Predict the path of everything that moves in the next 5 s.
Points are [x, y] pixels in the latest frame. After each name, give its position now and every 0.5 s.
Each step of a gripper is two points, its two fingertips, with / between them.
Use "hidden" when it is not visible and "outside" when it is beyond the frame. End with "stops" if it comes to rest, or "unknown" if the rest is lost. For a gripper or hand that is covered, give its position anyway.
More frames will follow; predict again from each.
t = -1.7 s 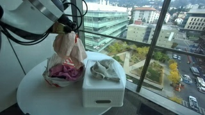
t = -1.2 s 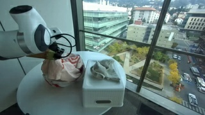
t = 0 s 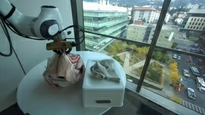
pale pink cloth: [62, 68] [64, 72] [63, 72] [62, 72] [61, 72] [60, 74] stops
gripper: [66, 58]/[65, 58] [69, 64]/[68, 64] [65, 66]/[64, 66] [64, 68]/[63, 69] [65, 71]/[64, 72] [63, 72]/[60, 73] [64, 63]/[56, 67] [69, 63]/[58, 67] [69, 68]/[58, 72] [69, 70]/[58, 74] [70, 74]/[60, 78]

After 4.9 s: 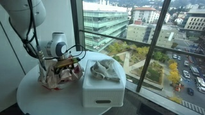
pale pink cloth: [60, 75] [60, 76] [59, 74] [57, 72] [56, 72] [57, 71] stops
gripper: [70, 73]/[60, 77] [68, 76]/[63, 78] [66, 73]/[64, 73] [61, 68]/[59, 69] [59, 72]/[57, 72] [62, 72]/[60, 73] [63, 66]/[56, 69] [70, 59]/[60, 61] [86, 55]/[75, 54] [100, 61]/[90, 59] [105, 71]/[97, 69]

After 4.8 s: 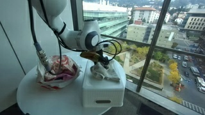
grey cloth: [105, 70] [98, 65] [90, 61] [80, 61] [66, 65] [53, 68] [53, 67] [55, 69] stops
gripper: [105, 68]/[96, 65] [102, 72]/[98, 70] [93, 63]/[91, 62] [73, 51]/[71, 51] [58, 54]/[55, 54] [54, 62]/[52, 62] [54, 62]/[52, 63] [57, 66]/[55, 66] [61, 71]/[59, 72] [63, 66]/[56, 69] [59, 64]/[47, 66]

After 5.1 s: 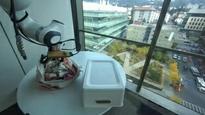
pale pink cloth: [57, 72] [57, 72] [57, 72] [57, 72] [57, 72] [57, 72] [57, 72] [58, 70] [60, 65] [60, 63] [58, 68]
grey cloth: [56, 68] [56, 68] [57, 68] [57, 69] [57, 69] [58, 70] [58, 70] [59, 68] [59, 65] [60, 63] [59, 66]
magenta cloth: [63, 75] [63, 75] [63, 75] [63, 75] [63, 75] [64, 75] [64, 75] [65, 74] [66, 69] [65, 65] [65, 74]
gripper: [58, 66]/[46, 67] [48, 75]/[35, 79] [45, 79]/[32, 84] [48, 79]/[37, 85] [48, 84]/[38, 89] [47, 86]/[43, 87] [46, 89]/[46, 89] [45, 84]/[44, 84] [50, 72]/[50, 72] [50, 65]/[49, 65] [47, 80]/[47, 80]

